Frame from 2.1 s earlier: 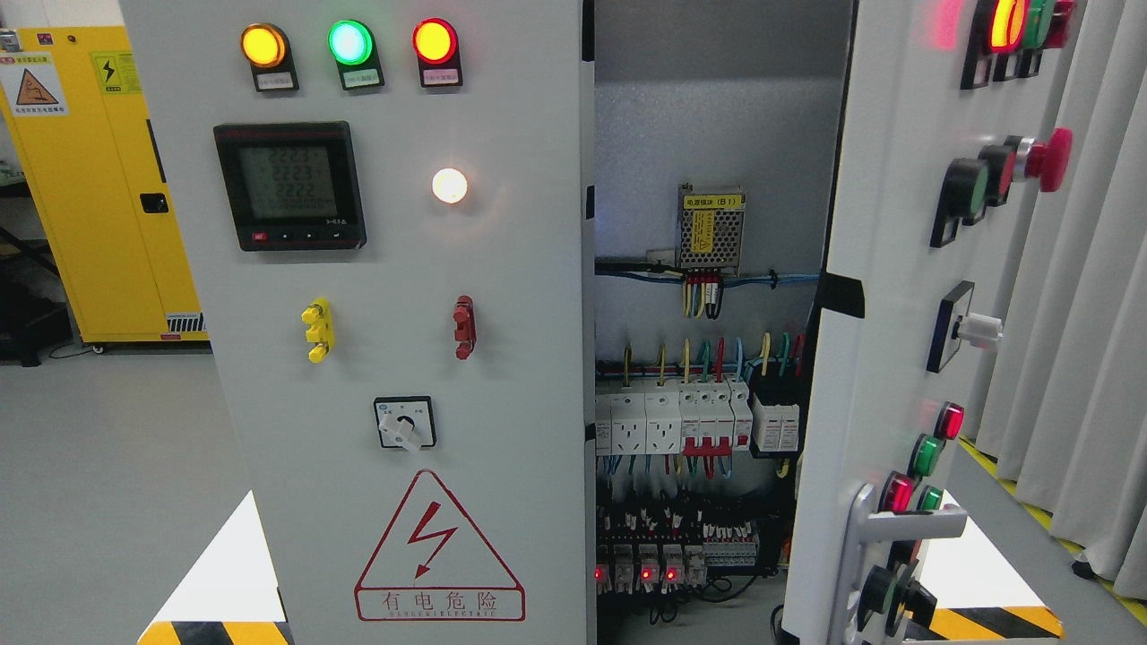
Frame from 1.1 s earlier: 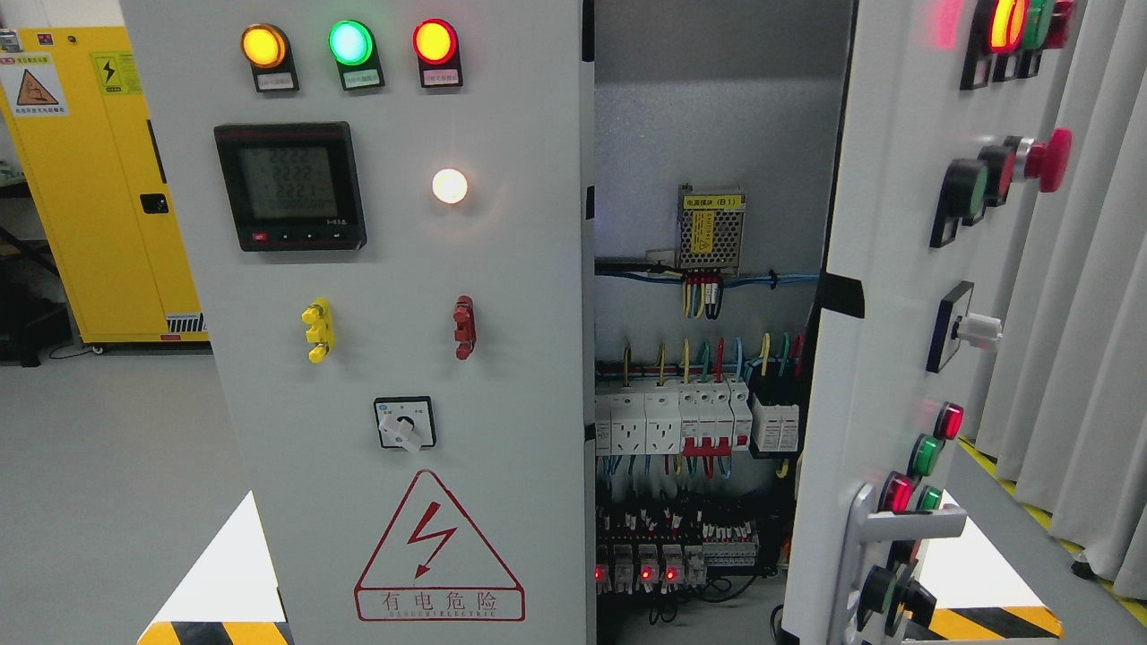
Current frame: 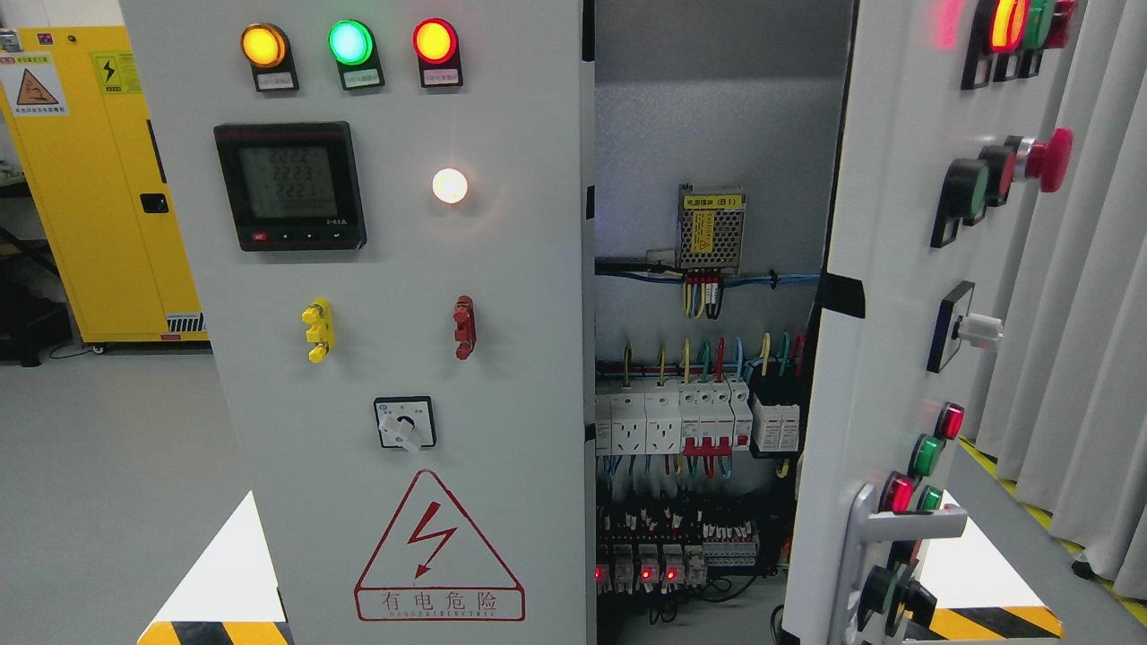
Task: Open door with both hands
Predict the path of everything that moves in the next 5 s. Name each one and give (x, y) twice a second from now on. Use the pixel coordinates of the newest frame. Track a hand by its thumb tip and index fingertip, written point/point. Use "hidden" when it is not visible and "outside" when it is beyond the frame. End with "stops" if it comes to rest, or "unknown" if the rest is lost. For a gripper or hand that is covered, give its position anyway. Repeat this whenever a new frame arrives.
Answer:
left robot hand: outside outside (170, 643)/(332, 622) (216, 575)/(380, 556) (293, 458)/(460, 447) (391, 389)/(556, 386) (491, 334)/(657, 342) (585, 271)/(756, 292) (643, 255)/(815, 292) (682, 276)/(830, 335) (723, 273)/(859, 338)

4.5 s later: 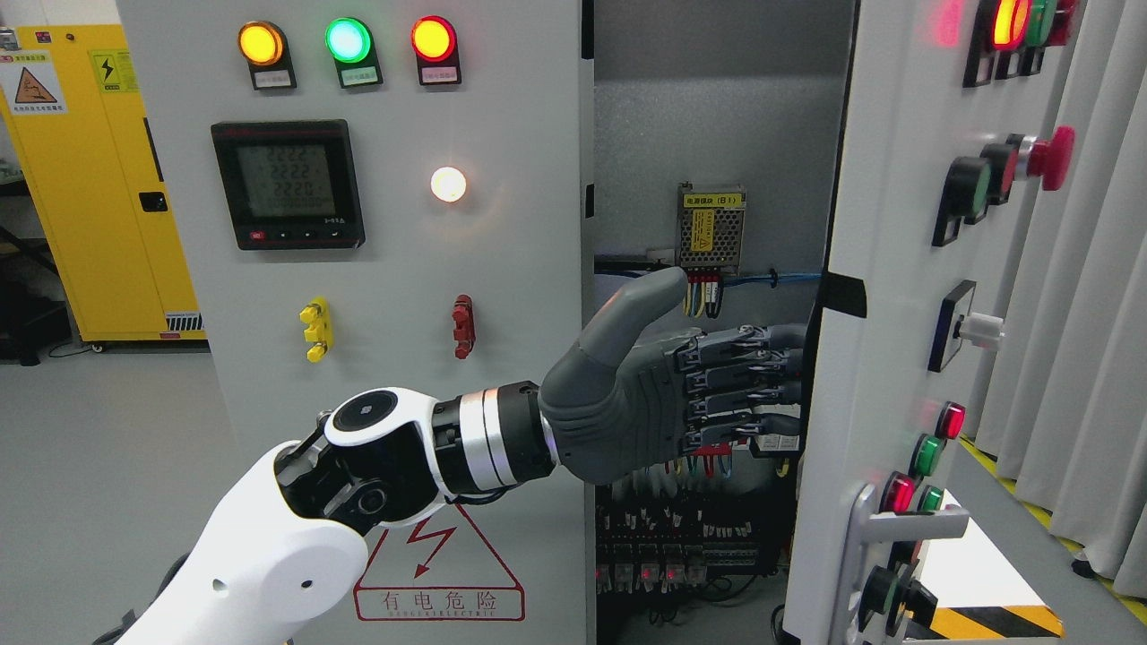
grey cabinet door with buttons and handle: (910, 322) (928, 324) (945, 326) (983, 331) (1017, 335) (1051, 340) (1067, 340) (1073, 340) stops
left robot hand: (683, 276)/(830, 335) (724, 273)/(860, 338) (765, 270)/(889, 341) (823, 268)/(947, 345) (889, 262)/(1024, 343) (954, 256)/(1101, 341) (1034, 257)/(1145, 344) (1112, 267)/(1145, 356) (1145, 281)/(1145, 369) (1145, 290)/(1145, 378) (1145, 296)/(1145, 385)

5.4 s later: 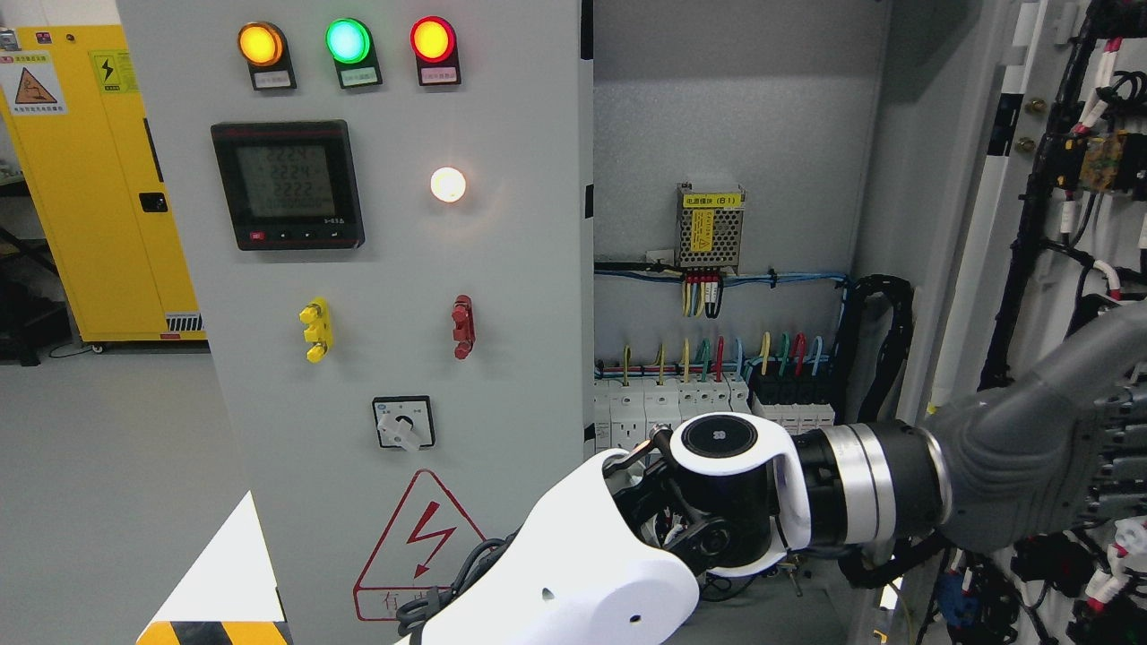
left robot hand: (1145, 305)/(1145, 391) (1127, 288)/(1145, 376) (843, 406)/(970, 467) outside outside outside outside outside outside outside outside

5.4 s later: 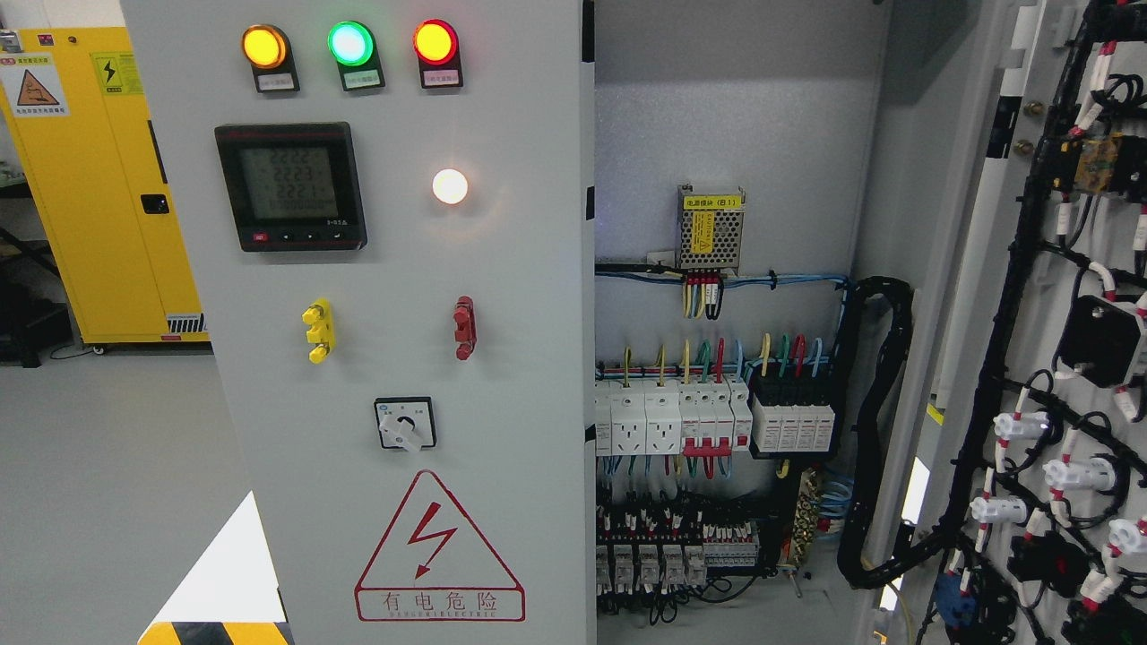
right robot hand: outside outside outside outside outside outside (694, 410)/(665, 366) (676, 377)/(647, 343) (658, 344)/(629, 321) (651, 337)/(615, 315) (640, 337)/(590, 315)

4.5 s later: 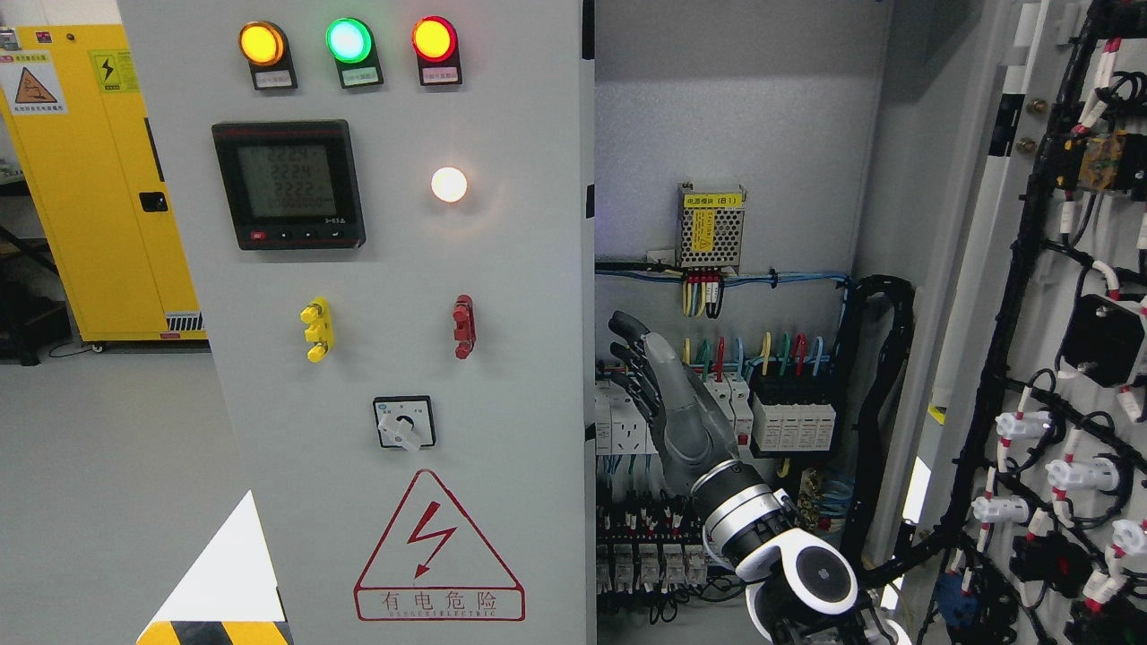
grey cabinet door with meter and warning sign: (391, 322) (391, 322) (391, 322) (391, 322) (391, 322) (390, 322) (389, 322) (387, 322) (385, 324) (340, 328) (142, 345)
right robot hand: (651, 337)/(615, 315) (640, 337)/(590, 315) (642, 335)/(587, 315) (643, 333)/(584, 315) (645, 331)/(581, 315) (643, 330)/(579, 317) (639, 327)/(576, 318) (638, 324)/(574, 319) (637, 322)/(570, 316) (632, 323)/(554, 317) (621, 367)/(534, 354)

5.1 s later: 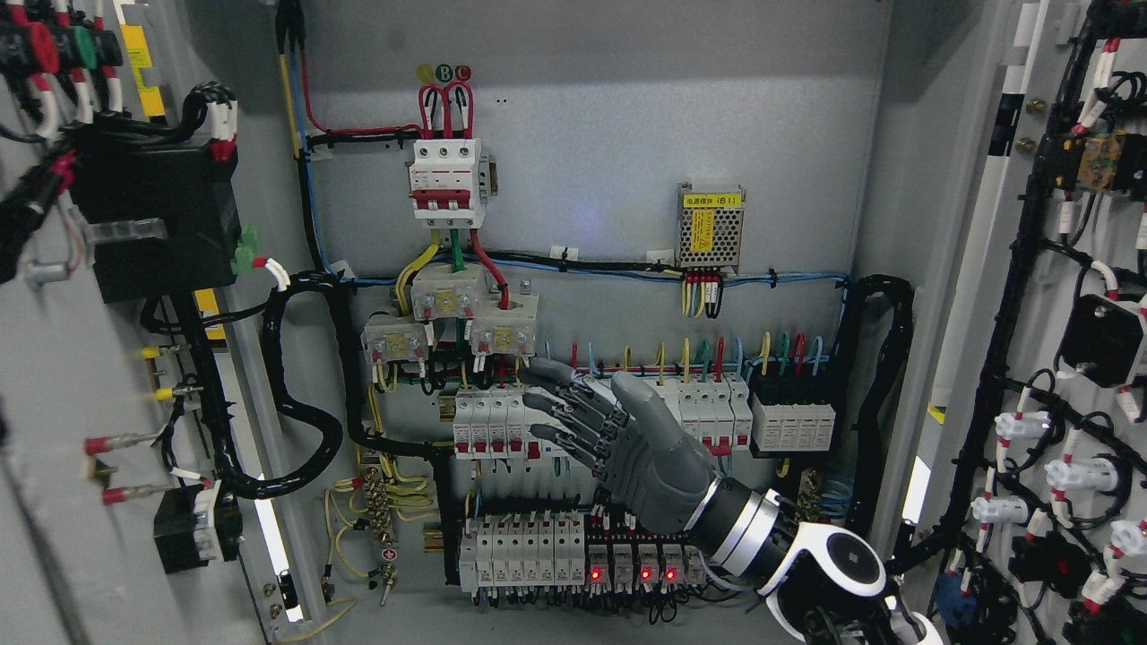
right robot hand: (618, 378)/(530, 364) (541, 487)/(448, 473) (469, 553)/(374, 542) (397, 618)/(299, 612) outside outside outside outside outside outside outside

